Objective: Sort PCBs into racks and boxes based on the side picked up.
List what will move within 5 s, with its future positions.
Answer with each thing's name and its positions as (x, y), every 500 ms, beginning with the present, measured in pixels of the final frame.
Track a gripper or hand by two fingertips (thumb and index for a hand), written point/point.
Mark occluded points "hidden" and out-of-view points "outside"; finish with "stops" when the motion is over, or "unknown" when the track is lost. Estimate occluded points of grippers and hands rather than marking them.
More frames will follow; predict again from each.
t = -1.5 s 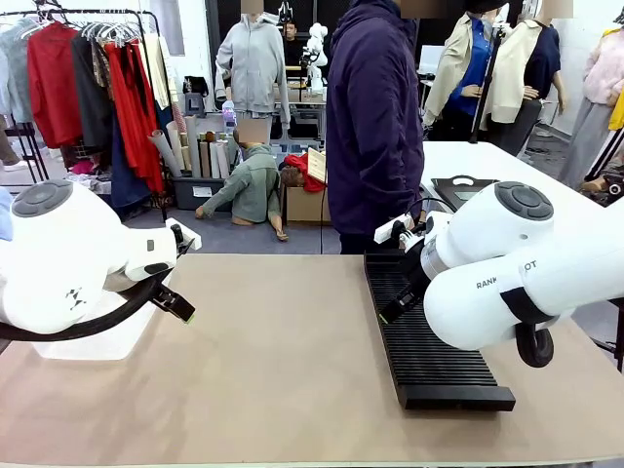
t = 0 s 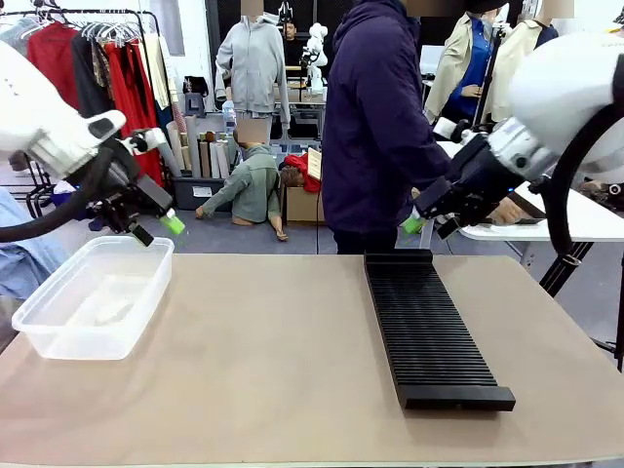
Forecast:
black tray with handles: (482, 200) (464, 173) (429, 178) (356, 197) (308, 213) (297, 224) (292, 227) (290, 227) (287, 224) (285, 228) (284, 231)
green circuit board: hidden hidden (410, 183) (329, 200) (279, 213) (274, 222) (273, 216) (273, 209) (275, 206) (273, 209) (271, 212)
green circuit board: hidden hidden (427, 175) (364, 196) (323, 213) (316, 223) (311, 225) (307, 224) (304, 221) (303, 225) (302, 228)
hand on the left: (527, 214)/(513, 222) (485, 181)/(484, 194) (401, 186)/(393, 195) (331, 191)/(311, 201) (287, 200)/(259, 207) (280, 214)/(254, 214) (277, 205)/(259, 208) (275, 193)/(266, 199) (276, 188)/(267, 194) (274, 191)/(265, 196) (272, 193)/(262, 199)
hand on the right: outside (460, 148)/(453, 156) (438, 157)/(449, 158) (390, 181)/(403, 190) (358, 200)/(373, 214) (351, 210)/(366, 226) (344, 210)/(361, 225) (339, 207)/(356, 221) (335, 204)/(352, 217) (335, 207)/(352, 221) (335, 209)/(351, 226)
robot's left gripper: (179, 229)/(153, 241) (135, 183)/(128, 218) (78, 162)/(80, 203) (80, 164)/(82, 206) (85, 158)/(87, 200) (86, 162)/(88, 204) (86, 161)/(88, 203) (86, 161)/(88, 203) (86, 161)/(88, 203) (86, 162)/(88, 203) (99, 169)/(105, 211)
robot's right gripper: (440, 236)/(410, 228) (461, 218)/(465, 188) (508, 218)/(522, 182) (512, 207)/(529, 168) (503, 208)/(519, 169) stops

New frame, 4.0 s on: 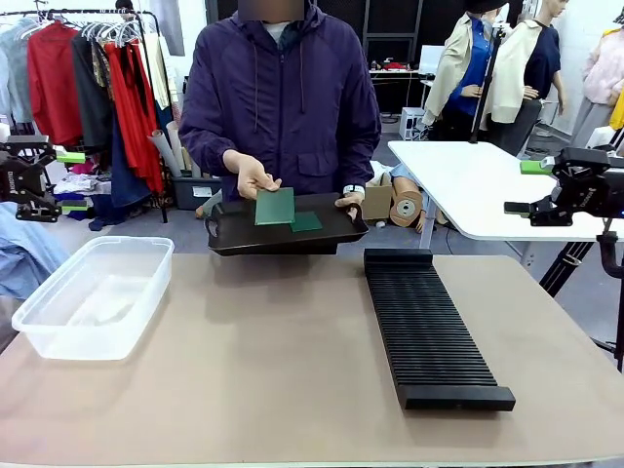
black tray with handles: (287, 224) (285, 228) (284, 231) (286, 233) (290, 234) (293, 235) stops
green circuit board: (275, 206) (273, 209) (271, 212) (271, 214) (271, 214) (272, 214) (268, 218) (263, 223) stops
green circuit board: (304, 221) (303, 225) (302, 228) (304, 230) (307, 231) (311, 232) (312, 234) stops
hand on the left: (276, 188)/(267, 194) (274, 191)/(265, 196) (272, 193)/(262, 199) (272, 194)/(262, 200) (273, 194)/(264, 200) (275, 194)/(265, 201) (271, 198)/(262, 205) (267, 203)/(258, 208) stops
hand on the right: (335, 204)/(352, 217) (335, 207)/(352, 221) (335, 209)/(351, 226) (337, 211)/(354, 229) (342, 213)/(358, 231) (346, 214)/(363, 233) (347, 216)/(364, 234) stops
robot's left gripper: (86, 161)/(88, 203) (86, 162)/(88, 203) (99, 169)/(105, 211) (121, 171)/(131, 213) (151, 187)/(160, 228) (186, 196)/(191, 233) (210, 196)/(214, 230) (237, 200)/(240, 233) (250, 209)/(254, 239) (255, 210)/(258, 235) (259, 219)/(261, 229)
robot's right gripper: (505, 208)/(521, 169) (505, 208)/(521, 169) (505, 208)/(520, 169) (500, 213)/(515, 175) (494, 227)/(505, 189) stops

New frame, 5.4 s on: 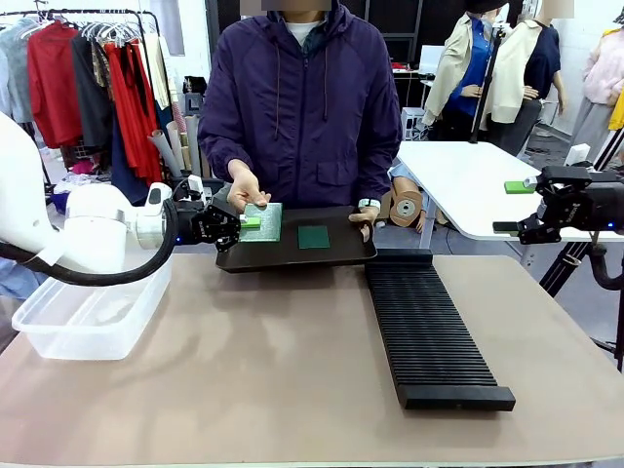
green circuit board: (261, 222) (261, 222) (261, 222) (260, 222) (260, 222) (255, 222) (231, 218) (196, 214) (146, 212) (117, 222) (117, 242)
hand on the left: (264, 204)/(253, 209) (259, 204)/(249, 210) (253, 204)/(244, 211) (237, 208)/(228, 216) (233, 211)/(222, 223) (231, 212)/(221, 228) (230, 215)/(221, 238) (227, 224)/(218, 239) (225, 234)/(215, 231) (228, 231)/(217, 228) (230, 230)/(219, 226)
robot's left gripper: (260, 224)/(260, 224) (260, 223)/(260, 224) (260, 224)/(260, 224) (260, 224)/(260, 224) (260, 224)/(260, 224) (260, 224)/(260, 224) (243, 222)/(243, 223) (192, 214)/(192, 215) (145, 213)/(145, 213) (112, 223)/(112, 224) (117, 241)/(116, 241)

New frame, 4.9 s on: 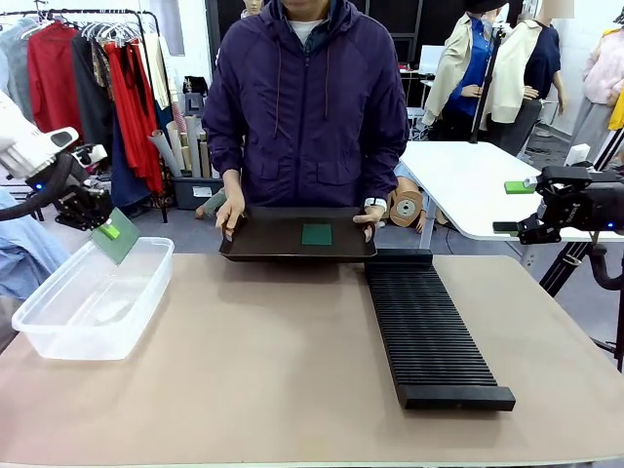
green circuit board: (115, 236) (123, 265) (128, 283) (128, 290) (128, 293) (124, 297) (122, 306) stops
green circuit board: (317, 234) (318, 234) (319, 234) (319, 234) (316, 236) (320, 235) (319, 240) (320, 231) (316, 224) (311, 216) (307, 209)
hand on the right: (353, 219)/(368, 238) (354, 219)/(370, 237) (354, 219)/(371, 237) (354, 223)/(371, 238) (355, 225)/(368, 241) (309, 218)/(342, 233) (316, 226)/(339, 236) (320, 225)/(337, 228) (315, 215)/(332, 220) (310, 204)/(326, 211) (305, 194)/(321, 203)
robot's left gripper: (116, 235)/(115, 236) (124, 264)/(123, 264) (130, 285)/(129, 285) (133, 294)/(132, 295) (134, 292)/(128, 295) (138, 282)/(117, 292) (135, 272)/(105, 284) (129, 260)/(97, 269) (129, 254)/(96, 263) (140, 239)/(111, 257) (130, 199)/(115, 231)

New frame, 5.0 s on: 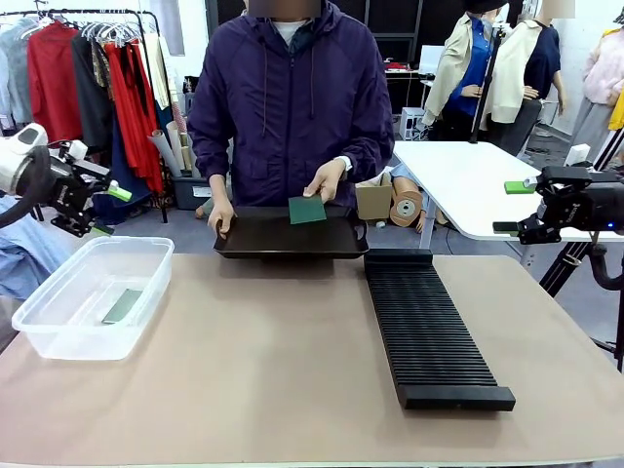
black tray with handles: (291, 232) (287, 231) (284, 231) (283, 233) (287, 235) (290, 236) (294, 236) (290, 235) (283, 233) (280, 233) (277, 232)
green circuit board: (307, 209) (298, 206) (293, 205) (294, 205) (298, 207) (304, 212) (307, 214) (298, 215) (291, 216) (286, 218) (283, 220)
hand on the left: (223, 232)/(213, 229) (220, 232)/(209, 229) (217, 232)/(206, 229) (216, 233)/(205, 230) (219, 235)/(208, 232) (222, 236)/(211, 233) (226, 235)/(215, 232) (221, 235)/(211, 232) (216, 233)/(206, 230) (213, 229)/(204, 227) (212, 227)/(203, 225)
hand on the right: (305, 194)/(321, 203) (297, 190)/(313, 200) (292, 187)/(309, 198) (294, 186)/(311, 197) (298, 188)/(315, 199) (304, 191)/(320, 202) (308, 194)/(324, 205) (299, 195)/(316, 206) (292, 195)/(309, 206) (287, 197)/(304, 208) (284, 198)/(300, 209)
robot's left gripper: (130, 199)/(115, 231) (125, 179)/(125, 219) (126, 174)/(128, 215) (126, 174)/(128, 215) (126, 174)/(128, 215) (130, 172)/(133, 213) (164, 182)/(167, 219) (199, 195)/(203, 229) (226, 206)/(232, 237) (252, 211)/(257, 241) (265, 209)/(270, 238)

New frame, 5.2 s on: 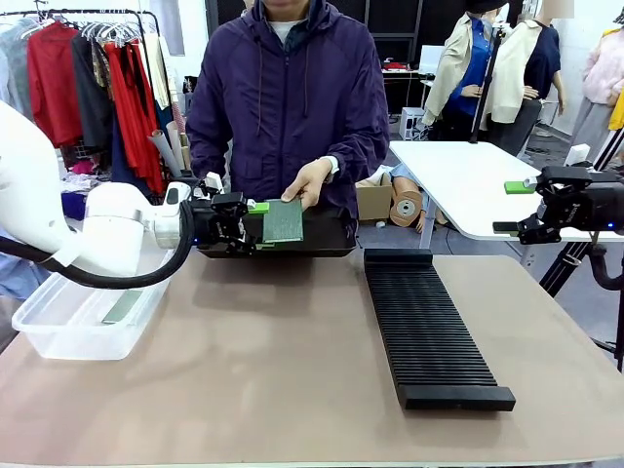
green circuit board: (283, 220) (284, 223) (284, 221) (285, 219) (285, 219) (285, 219) (285, 219) (285, 219) (285, 219) (279, 218) (268, 215)
hand on the right: (284, 199)/(300, 210) (284, 201)/(301, 211) (285, 200)/(302, 210) (286, 199)/(302, 210) (286, 200)/(302, 210) (285, 196)/(302, 210) (342, 218)/(345, 237) (354, 222)/(348, 238) (353, 222)/(345, 238) (356, 223)/(348, 238) (360, 225)/(352, 240)
robot's left gripper: (269, 210)/(275, 239) (276, 211)/(280, 232) (282, 220)/(283, 226) (282, 222)/(282, 223) (282, 223)/(282, 224) (282, 223)/(282, 224) (282, 223)/(282, 224) (282, 223)/(282, 224) (282, 223)/(282, 224) (282, 223)/(282, 224) (253, 216)/(253, 217)

